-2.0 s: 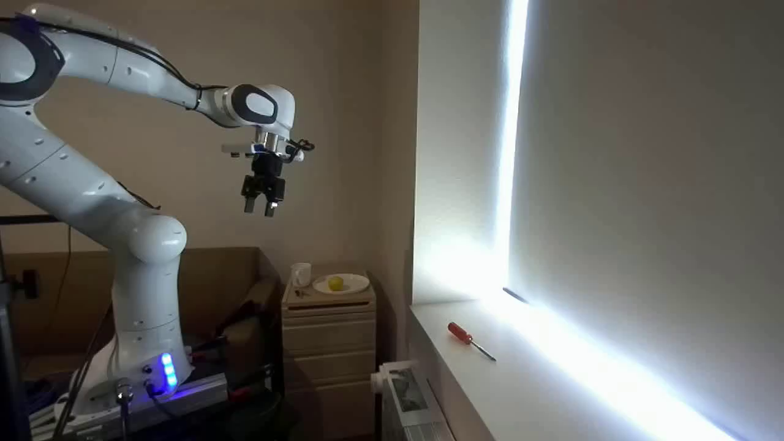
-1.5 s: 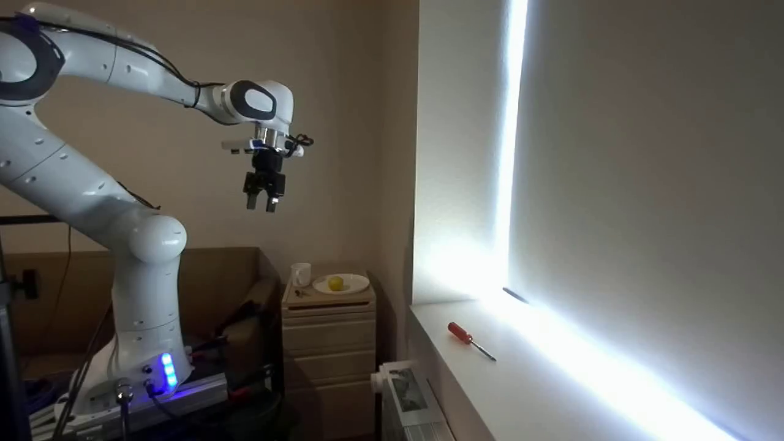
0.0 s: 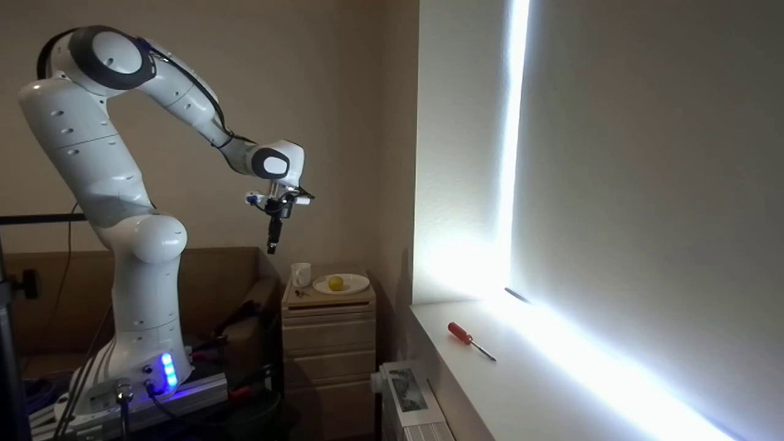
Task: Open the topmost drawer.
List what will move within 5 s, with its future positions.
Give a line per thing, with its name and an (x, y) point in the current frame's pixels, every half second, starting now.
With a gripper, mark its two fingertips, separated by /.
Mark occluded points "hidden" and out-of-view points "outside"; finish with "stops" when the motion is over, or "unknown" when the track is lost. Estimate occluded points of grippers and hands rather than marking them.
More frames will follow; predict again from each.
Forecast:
gripper: (273, 254)/(271, 247) (291, 278)/(289, 269) (284, 289)/(284, 280) (297, 305)/(300, 295) (291, 316)/(297, 303) (289, 318)/(296, 306) (302, 325)/(305, 312) (300, 321)/(303, 307) (299, 317)/(303, 304) (297, 321)/(300, 307) (299, 325)/(302, 312)

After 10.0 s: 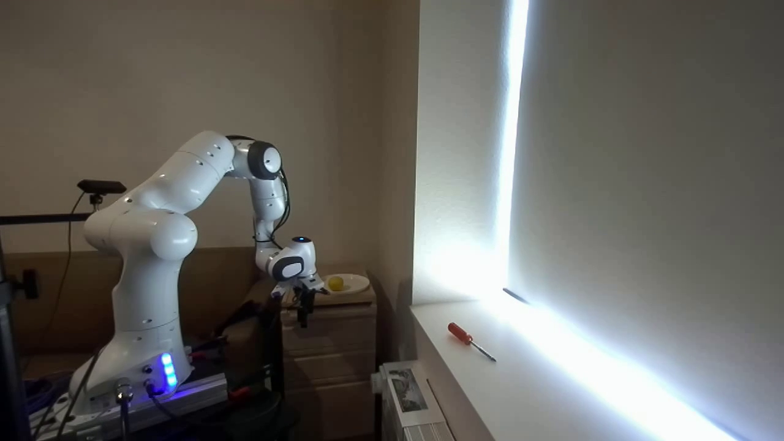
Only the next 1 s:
gripper: (306, 327)/(311, 314) (307, 337)/(315, 325) (313, 345)/(324, 335)

